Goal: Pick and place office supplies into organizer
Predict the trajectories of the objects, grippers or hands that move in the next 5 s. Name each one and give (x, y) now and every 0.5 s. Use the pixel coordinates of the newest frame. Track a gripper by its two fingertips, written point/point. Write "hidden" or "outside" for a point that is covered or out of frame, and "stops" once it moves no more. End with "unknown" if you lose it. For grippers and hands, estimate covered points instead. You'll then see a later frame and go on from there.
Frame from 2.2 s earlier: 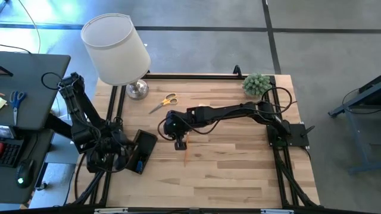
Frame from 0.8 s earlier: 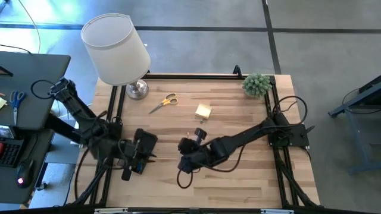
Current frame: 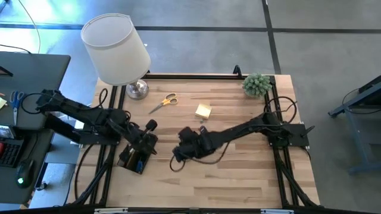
orange pencil: (186, 149) (186, 149) (186, 149) (186, 149) (187, 149) (190, 148) hidden (183, 122) (171, 132) (154, 139) (147, 140)
robot's left gripper: (156, 155)/(156, 155) (151, 144)/(151, 145) (150, 145)/(149, 146) (150, 146)/(148, 147) (150, 146)/(149, 147) (150, 146)/(149, 147) (148, 147)/(147, 147) (130, 134)/(129, 136) (134, 133)/(133, 134) (137, 134)/(135, 137) (141, 134)/(136, 142)
robot's right gripper: (182, 139)/(186, 136) (178, 136)/(182, 134) (182, 144)/(186, 142) (186, 143)/(189, 142) (186, 143)/(190, 142) (189, 142)/(190, 142) (178, 134)/(178, 133) (184, 122)/(184, 122) (160, 131)/(161, 131) (144, 141)/(144, 141) (142, 139)/(142, 138)

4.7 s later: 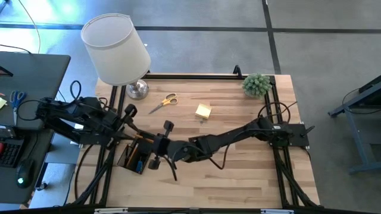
orange pencil: (148, 140) (147, 140) (142, 137) (136, 143) (133, 150) (133, 153) stops
robot's left gripper: (141, 134)/(137, 140) (143, 133)/(139, 139) (143, 135)/(142, 137) (143, 136)/(143, 137) (140, 136)/(140, 136) (133, 143)/(133, 143) (136, 142)/(135, 142) (137, 144)/(137, 144) (132, 152)/(131, 152) (134, 151)/(129, 156) (120, 137)/(115, 143)
robot's right gripper: (142, 139)/(142, 139) (142, 138)/(142, 138) (142, 138)/(142, 137) (139, 137)/(140, 136) (145, 147)/(145, 146) (156, 151)/(156, 149) (165, 150)/(165, 149) (166, 150)/(166, 149) (169, 150)/(169, 150) (169, 150)/(170, 150) (166, 152)/(166, 151)

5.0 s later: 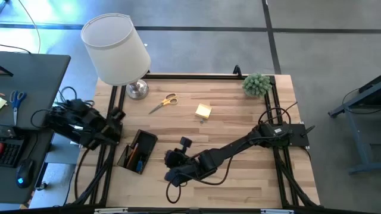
robot's left gripper: (120, 137)/(115, 143) (108, 132)/(102, 139) (107, 132)/(101, 138) (109, 131)/(103, 137) (109, 131)/(103, 137) (109, 131)/(103, 137) (109, 131)/(103, 137) (109, 131)/(103, 137) (115, 126)/(111, 133) (134, 122)/(132, 128) (147, 127)/(145, 133)
robot's right gripper: (166, 152)/(166, 151) (136, 151)/(136, 147) (131, 154)/(132, 148) (131, 153)/(131, 147) (131, 150)/(131, 149) (127, 147)/(127, 147) (129, 144)/(129, 144) (130, 139)/(132, 132) (151, 123)/(155, 117) (171, 122)/(174, 118) (187, 125)/(191, 121)

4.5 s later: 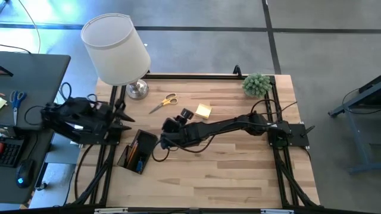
robot's left gripper: (134, 122)/(132, 128) (147, 127)/(145, 133) (147, 127)/(145, 133) (143, 126)/(141, 132) (138, 126)/(135, 132) stops
robot's right gripper: (171, 122)/(174, 118) (187, 125)/(191, 121) (196, 127)/(199, 123) (194, 128)/(198, 125) (171, 137)/(172, 132) (169, 123)/(170, 118) (186, 122)/(188, 118) (191, 123)/(194, 120) (194, 124)/(198, 123) (198, 122)/(204, 121) (198, 122)/(204, 120)

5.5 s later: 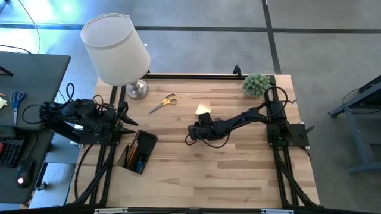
robot's right gripper: (197, 122)/(201, 121) (179, 117)/(183, 115) (171, 121)/(172, 116) (170, 119)/(169, 114) (171, 121)/(170, 116) (172, 121)/(171, 117) (175, 122)/(174, 120) (175, 124)/(175, 123) (169, 126)/(169, 125) (192, 119)/(192, 115) (193, 118)/(193, 115)

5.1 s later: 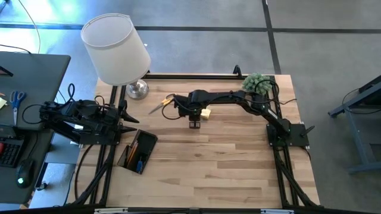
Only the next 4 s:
robot's right gripper: (194, 118)/(194, 115) (196, 119)/(196, 116) (198, 121)/(198, 119) (192, 124)/(192, 124) (166, 131)/(166, 131) (143, 151)/(143, 151) (141, 154)/(141, 154) (139, 160)/(139, 160) (141, 159)/(141, 159)

